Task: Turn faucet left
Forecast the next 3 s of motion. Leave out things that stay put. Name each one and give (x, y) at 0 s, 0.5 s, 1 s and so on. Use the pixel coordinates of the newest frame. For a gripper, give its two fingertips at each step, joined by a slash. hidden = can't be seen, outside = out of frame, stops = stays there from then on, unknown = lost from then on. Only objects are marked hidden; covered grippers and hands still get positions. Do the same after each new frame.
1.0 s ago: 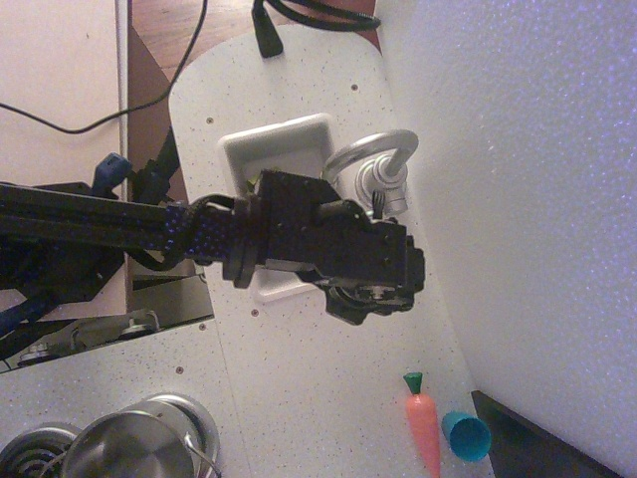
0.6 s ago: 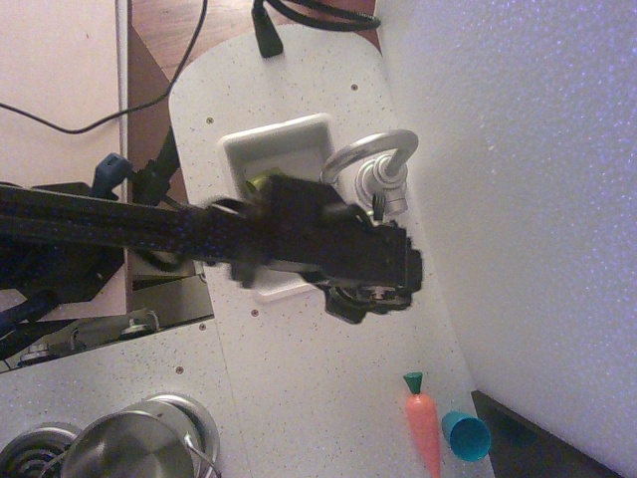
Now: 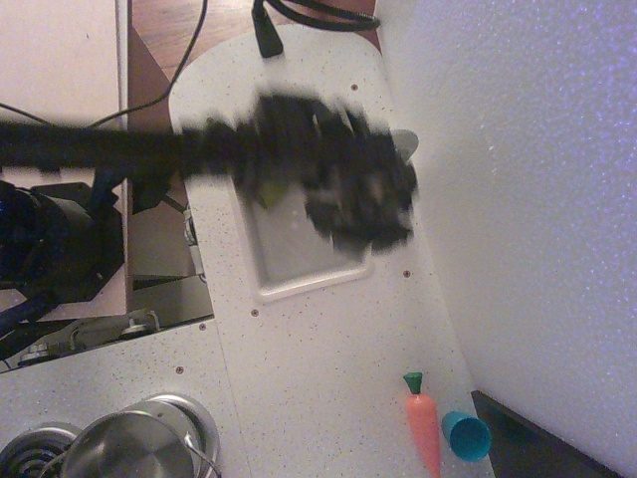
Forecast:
silver faucet: (378, 170) (379, 161) (379, 158) (380, 156) (381, 154) (383, 153) (390, 145)
black robot gripper: (310, 202)/(344, 243) (330, 201)/(382, 224) (341, 196)/(387, 221) (323, 142)/(368, 173) (282, 132)/(333, 166) (283, 124)/(333, 155) (289, 80)/(337, 99)

